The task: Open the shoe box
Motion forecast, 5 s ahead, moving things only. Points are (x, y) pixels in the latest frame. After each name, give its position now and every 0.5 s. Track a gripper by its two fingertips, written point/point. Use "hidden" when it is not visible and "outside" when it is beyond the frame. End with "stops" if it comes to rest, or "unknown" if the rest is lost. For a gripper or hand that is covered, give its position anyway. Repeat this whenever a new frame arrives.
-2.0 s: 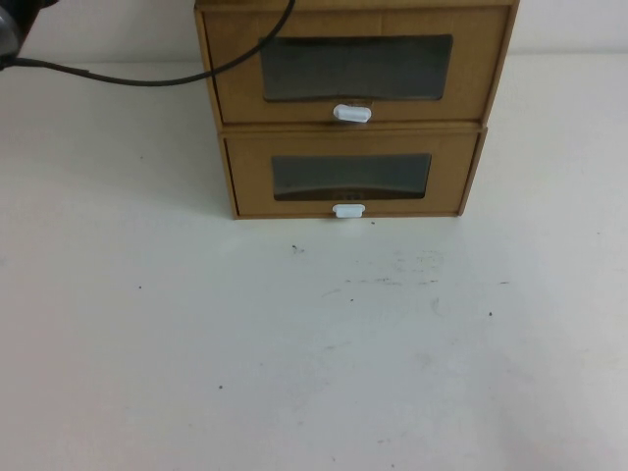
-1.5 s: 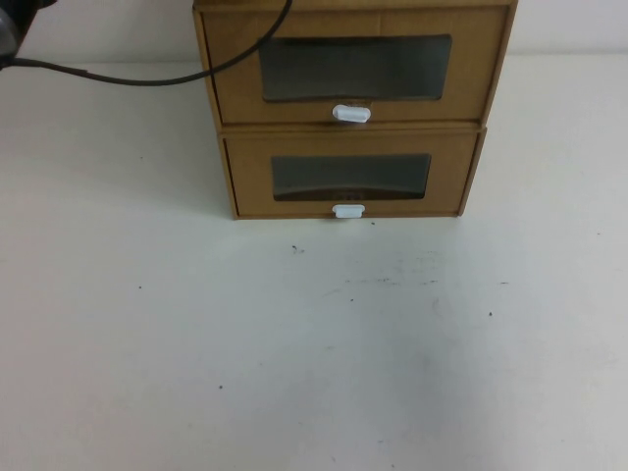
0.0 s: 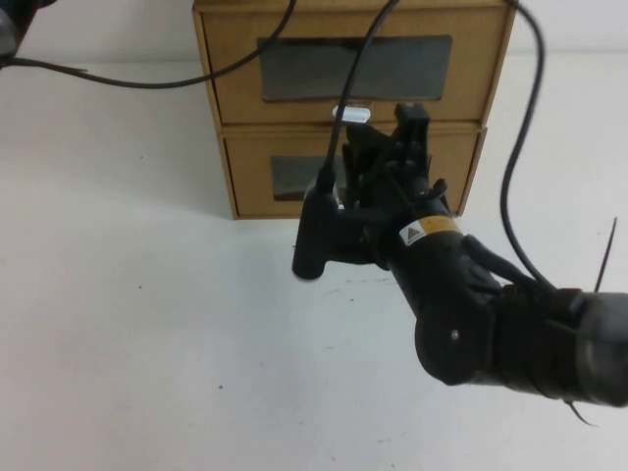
right gripper: (357, 128)/(412, 109) (360, 113)/(409, 102) (362, 99)/(405, 95) (355, 110)/(395, 103) (351, 110)/(391, 102) (353, 93)/(393, 89) (355, 77)/(395, 76) (354, 115)/(394, 106) (360, 114)/(400, 104) (357, 105)/(397, 95) (354, 97)/(396, 85)

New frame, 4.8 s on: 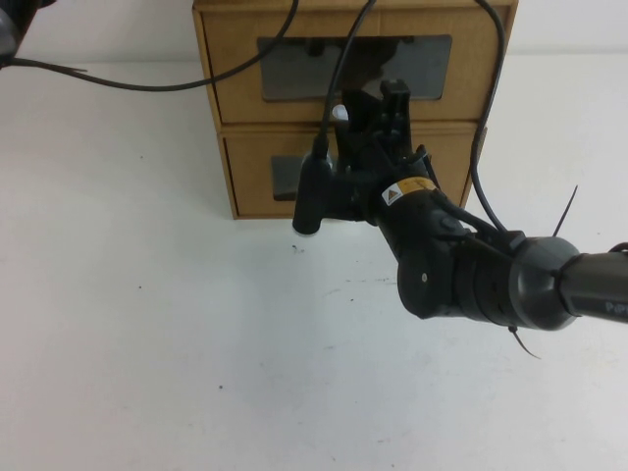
cardboard shoe box drawer with white handle: (355, 65) (355, 65) (355, 65) (355, 65) (356, 66) (356, 67) (356, 76) (356, 90) (353, 109) (380, 125) (397, 131)
two-tier cardboard shoe box housing: (353, 104) (353, 104) (353, 104) (353, 104) (353, 104) (353, 104) (353, 104) (353, 106) (352, 111) (373, 117) (384, 119)
right gripper: (353, 95)/(394, 84) (356, 99)/(397, 86) (351, 107)/(393, 90) (353, 102)/(396, 84) (354, 108)/(396, 87) (355, 115)/(395, 90) (357, 129)/(399, 99) (355, 156)/(399, 127) (346, 184)/(391, 162) (376, 209)/(436, 184) (391, 215)/(458, 187)

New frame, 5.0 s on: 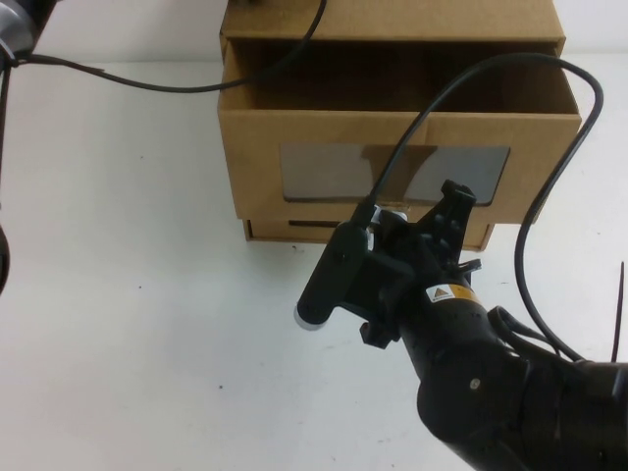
cardboard shoe box drawer with white handle: (397, 131) (401, 145) (397, 154) (396, 155) (396, 155) (397, 155) (398, 153) (400, 155) (404, 172) (407, 195) (405, 233)
right gripper: (391, 215)/(458, 187) (392, 244)/(466, 214) (389, 346)/(463, 315) (402, 314)/(476, 299) (409, 265)/(481, 261) (399, 251)/(466, 246) (387, 250)/(446, 253) (387, 255)/(452, 254) (392, 290)/(461, 290) (394, 336)/(467, 338) (389, 412)/(464, 414)

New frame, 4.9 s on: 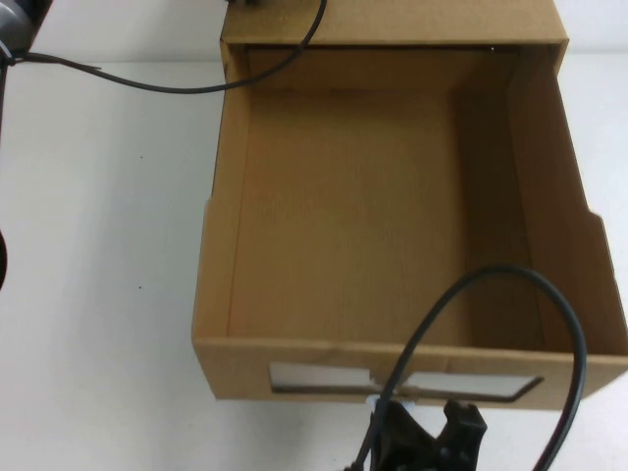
cardboard shoe box drawer with white handle: (405, 230) (405, 248) (400, 243) (396, 240) stops
left gripper: outside outside outside outside outside outside outside (13, 182)/(24, 193) (26, 265)/(38, 275) (13, 331)/(24, 342) (7, 384)/(20, 394)
right gripper: (389, 406)/(463, 408) (391, 434)/(465, 436) (394, 420)/(484, 425) (396, 412)/(495, 418) outside outside (561, 287)/(573, 265) outside outside outside (535, 348)/(548, 322)

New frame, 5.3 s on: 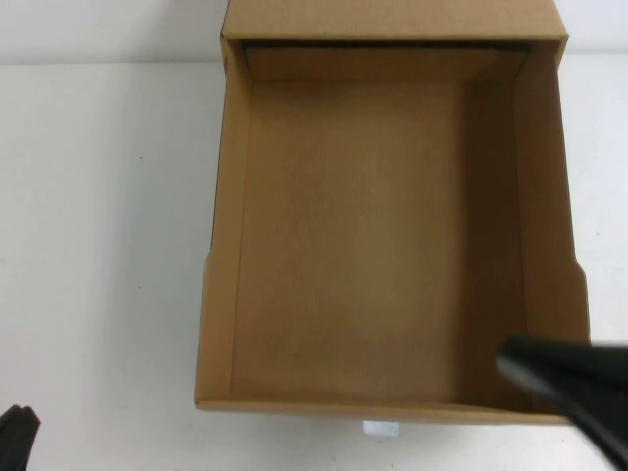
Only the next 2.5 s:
left gripper: (16, 407)/(32, 413) (4, 421)/(18, 424) (7, 435)/(23, 439) outside outside outside
right gripper: (499, 364)/(510, 342) (591, 221)/(603, 201) outside outside outside outside

